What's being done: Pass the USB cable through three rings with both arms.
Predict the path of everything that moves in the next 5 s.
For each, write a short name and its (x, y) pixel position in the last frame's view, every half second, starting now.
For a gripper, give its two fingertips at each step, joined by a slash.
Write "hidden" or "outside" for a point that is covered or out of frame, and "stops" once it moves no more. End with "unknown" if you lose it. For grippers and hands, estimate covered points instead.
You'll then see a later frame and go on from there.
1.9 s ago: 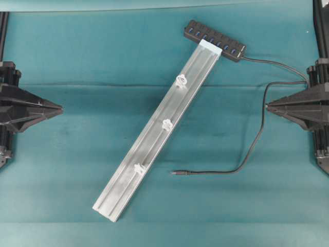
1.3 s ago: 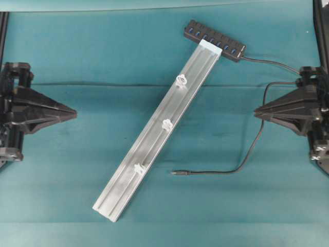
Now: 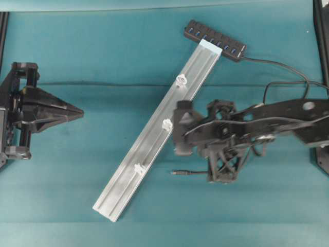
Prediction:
black USB cable: (264, 111) (264, 111) (264, 111) (264, 111) (264, 111) (264, 110) (265, 109) (269, 99) (273, 77) (280, 68) (287, 58)
robot's left gripper: (79, 113)/(79, 113) (80, 105)/(80, 105) (77, 104)/(77, 104) (77, 103)/(77, 104) (77, 104)/(77, 104) (77, 104)/(77, 104) (77, 104)/(77, 104) (75, 103)/(75, 103) (67, 96)/(66, 99) (63, 91)/(62, 106) (66, 81)/(61, 118)
robot's right gripper: (201, 152)/(201, 149) (199, 176)/(198, 142) (192, 184)/(191, 152) (196, 191)/(194, 161) (196, 188)/(194, 158) (195, 179)/(195, 170) (195, 177)/(195, 173) (200, 160)/(200, 155) (211, 123)/(210, 118) (224, 82)/(223, 77) (232, 42)/(231, 38)

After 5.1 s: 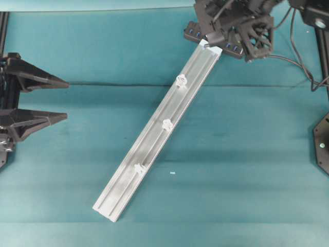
black USB cable: (288, 57) (289, 57) (286, 58) (284, 58) (282, 58) (280, 57) (277, 57) (274, 57) stops
robot's left gripper: (66, 81)/(61, 118) (66, 81)/(61, 118) (68, 83)/(64, 119) (69, 82)/(65, 118) (69, 83)/(65, 118) (69, 82)/(65, 118) (79, 83)/(77, 117) (101, 74)/(105, 105) (136, 73)/(144, 99) (159, 67)/(170, 90) (172, 80)/(183, 101)
robot's right gripper: (231, 41)/(229, 37) (221, 34)/(219, 30) (212, 42)/(209, 39) (205, 52)/(202, 49) (202, 58)/(200, 55) (196, 65)/(193, 62) (193, 71)/(191, 68) (188, 77)/(185, 74) stops

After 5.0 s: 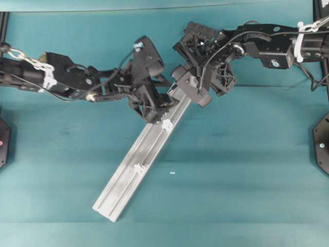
black USB cable: (271, 57) (271, 57) (271, 57) (271, 57) (271, 57) (269, 57) (267, 57) (264, 58) (261, 58) (260, 58) (258, 58)
robot's left gripper: (172, 80)/(183, 102) (176, 82)/(188, 103) (183, 90)/(185, 93) (182, 90)/(183, 93) (182, 91)/(183, 93) (179, 92)/(181, 94) (172, 95)/(174, 97) (173, 99)/(175, 101) (172, 99)/(173, 102) (171, 100)/(172, 102) (168, 100)/(170, 103)
robot's right gripper: (187, 78)/(184, 74) (187, 77)/(184, 74) (186, 79)/(184, 76) (186, 79)/(183, 76) (192, 86)/(176, 65) (197, 87)/(180, 60) (196, 86)/(179, 59) (186, 94)/(168, 67) (184, 97)/(168, 72) (175, 90)/(173, 87) (175, 89)/(173, 86)

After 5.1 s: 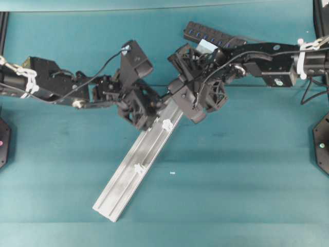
black USB cable: (258, 58) (257, 55) (257, 54) (254, 55) (249, 55) (245, 57) (243, 57) stops
robot's left gripper: (166, 99)/(170, 105) (144, 93)/(157, 118) (104, 92)/(114, 120) (96, 92)/(105, 120) (96, 93)/(105, 121) (99, 94)/(109, 121) (125, 108)/(135, 133) (149, 111)/(162, 134) (154, 117)/(168, 137) (157, 118)/(171, 137) (161, 123)/(167, 131)
robot's right gripper: (175, 89)/(173, 86) (184, 90)/(181, 87) (185, 99)/(183, 97) (184, 106)/(181, 104) (177, 112)/(174, 110) (172, 121)/(169, 118) (172, 117)/(170, 115) stops

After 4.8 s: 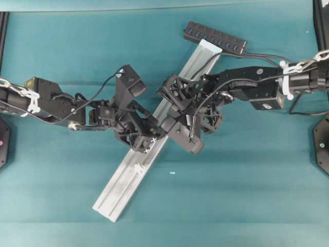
black USB cable: (242, 57) (242, 57) (242, 57) (241, 58) (240, 62) (239, 65) stops
robot's left gripper: (158, 120)/(170, 135) (161, 123)/(167, 131) (161, 124)/(166, 131) (160, 127)/(165, 133) (157, 140)/(158, 142) (150, 138)/(152, 140) (147, 137)/(149, 140) (147, 137)/(148, 140) (146, 138)/(148, 140) (140, 131)/(152, 150) (110, 138)/(119, 164)
robot's right gripper: (172, 117)/(169, 114) (172, 116)/(169, 113) (180, 122)/(166, 110) (184, 124)/(163, 103) (181, 120)/(161, 98) (179, 132)/(157, 111) (165, 135)/(146, 111) (157, 131)/(154, 126) (156, 130)/(153, 127) (158, 130)/(155, 127) (159, 130)/(156, 128)

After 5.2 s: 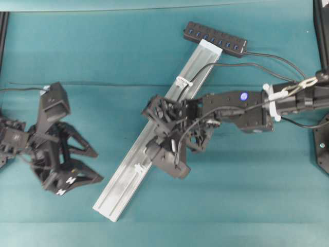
black USB cable: (236, 65) (232, 69) (228, 73) (225, 75) (224, 75) (224, 75) (224, 75) (224, 74) (224, 74) (223, 74) (221, 75)
robot's left gripper: (98, 152)/(104, 180) (94, 157)/(100, 185) (94, 158)/(101, 186) (99, 159)/(107, 188) (115, 163)/(123, 190) (130, 164)/(141, 186) (132, 166)/(143, 187) (139, 175)/(141, 179) (139, 175)/(141, 179) (139, 175)/(141, 179) (130, 177)/(132, 180)
robot's right gripper: (158, 134)/(155, 132) (156, 147)/(153, 145) (149, 154)/(146, 152) (142, 161)/(139, 159) (142, 164)/(139, 162) (142, 164)/(139, 162) (142, 164)/(139, 162) (142, 164)/(139, 161) (142, 163)/(139, 161) (156, 168)/(132, 151) (156, 162)/(133, 143)

